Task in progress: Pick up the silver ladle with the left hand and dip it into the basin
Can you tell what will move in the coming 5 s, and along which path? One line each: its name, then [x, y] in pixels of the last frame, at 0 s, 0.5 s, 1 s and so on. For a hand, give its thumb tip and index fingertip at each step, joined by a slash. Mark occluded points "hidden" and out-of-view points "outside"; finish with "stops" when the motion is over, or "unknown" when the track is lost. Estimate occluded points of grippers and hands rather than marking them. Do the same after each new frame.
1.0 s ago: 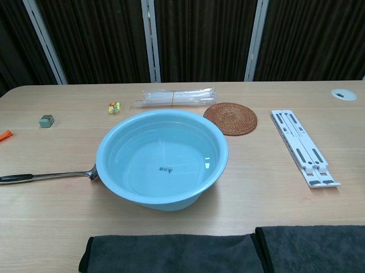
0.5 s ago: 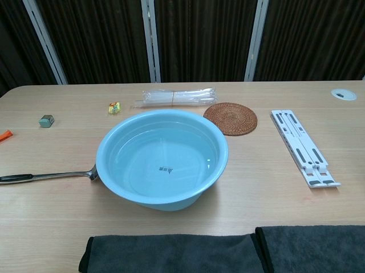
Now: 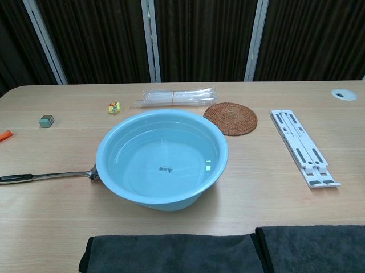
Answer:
silver ladle with black handle: [64, 174] [64, 174] [64, 174] [64, 174] [64, 174] [64, 176] [61, 174] [58, 176] [55, 190] [63, 208] [74, 193]
left robot hand: outside [0, 164]/[2, 151] [19, 174]/[23, 165] [35, 178]/[39, 170] [44, 181]/[47, 174] [46, 182]/[47, 177] [42, 180]/[42, 174] [31, 177]/[32, 170] [18, 184]/[22, 177] [21, 198]/[26, 191] [38, 182]/[44, 175]

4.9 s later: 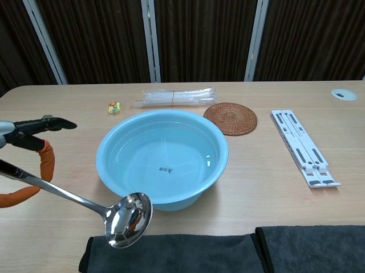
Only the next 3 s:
silver ladle with black handle: [75, 200] [68, 166] [65, 144] [87, 135] [117, 140] [138, 146] [140, 149]
left robot hand: [39, 188]/[46, 181] [34, 157]/[39, 150] [38, 138]/[42, 132] [66, 132]/[68, 126] [97, 135]/[99, 129] [118, 140]/[120, 135] [121, 144]/[123, 138]

